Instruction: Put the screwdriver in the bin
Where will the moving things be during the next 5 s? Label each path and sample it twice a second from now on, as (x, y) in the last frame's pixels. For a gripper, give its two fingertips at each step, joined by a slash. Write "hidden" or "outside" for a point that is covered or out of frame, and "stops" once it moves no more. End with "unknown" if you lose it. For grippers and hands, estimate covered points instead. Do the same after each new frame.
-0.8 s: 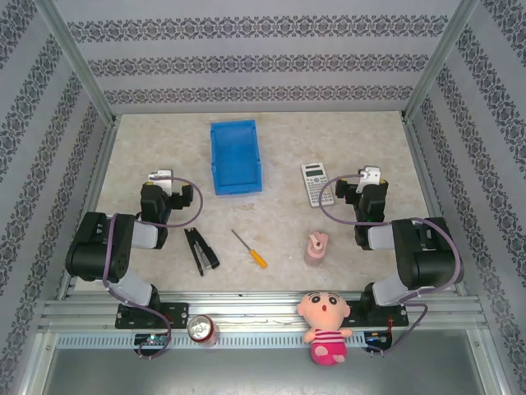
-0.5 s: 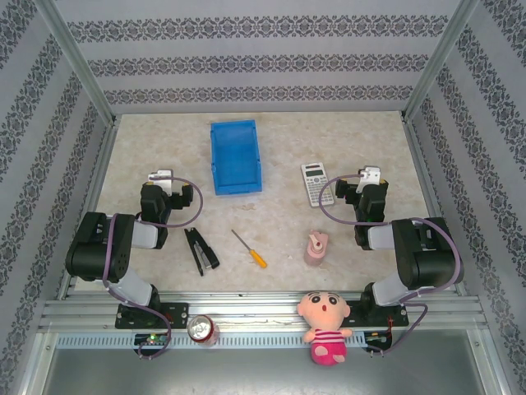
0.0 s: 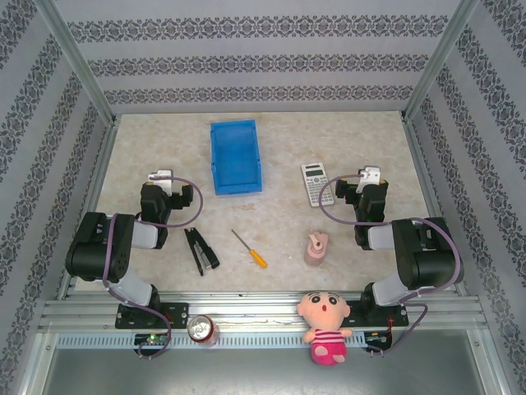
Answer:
left gripper: (146, 186)/(186, 188) (145, 179)/(186, 183) (137, 178)/(176, 185) (132, 178)/(170, 187) (134, 181)/(171, 193) (136, 184)/(173, 198) (136, 187)/(173, 201) stops
right gripper: (343, 183)/(384, 184) (343, 183)/(384, 184) (322, 175)/(364, 174) (300, 180)/(340, 176) (274, 218)/(304, 205) (251, 254)/(270, 233) (246, 258)/(264, 242) (248, 259)/(262, 247) (250, 258)/(260, 250) (253, 256)/(258, 252) (260, 245)/(265, 241)

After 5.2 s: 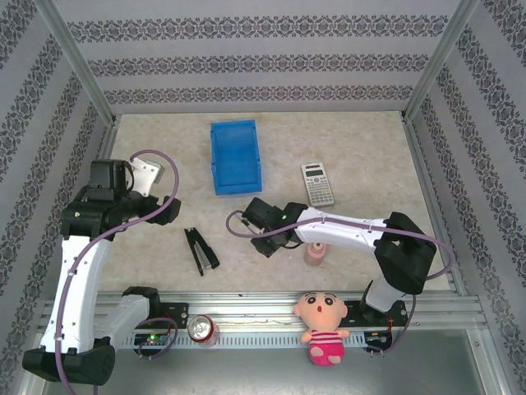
left gripper: (134, 191)/(171, 205) (134, 193)/(171, 207) (133, 195)/(171, 210) (133, 195)/(171, 210) (134, 196)/(172, 210) (135, 196)/(173, 208) (135, 196)/(173, 204) (135, 196)/(173, 201) (137, 195)/(177, 198) (140, 195)/(180, 196) (142, 192)/(183, 192)
right gripper: (262, 241)/(267, 237) (249, 205)/(254, 202) (237, 170)/(242, 166) (233, 170)/(238, 167) (230, 172)/(242, 164) (235, 164)/(254, 155) (242, 155)/(269, 143) (249, 146)/(284, 132) (288, 162)/(325, 156) (326, 179)/(366, 180) (347, 188)/(389, 191)

